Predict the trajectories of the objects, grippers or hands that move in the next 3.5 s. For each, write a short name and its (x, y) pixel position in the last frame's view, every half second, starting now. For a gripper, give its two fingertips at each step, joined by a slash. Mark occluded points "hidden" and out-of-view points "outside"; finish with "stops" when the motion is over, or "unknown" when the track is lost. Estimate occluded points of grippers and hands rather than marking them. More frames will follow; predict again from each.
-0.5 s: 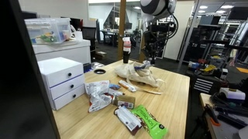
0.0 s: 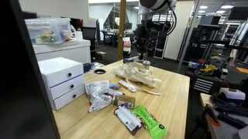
blue and silver snack bar: (133, 59) (123, 63) (114, 67) (106, 71) (109, 77) (114, 85) stops
gripper: (141, 60)/(141, 60) (134, 57)/(134, 57) (121, 64)/(121, 64) (116, 73)/(116, 73) (116, 76)/(115, 77) (120, 75)/(112, 76) (119, 66)/(105, 65) (116, 57)/(102, 54)

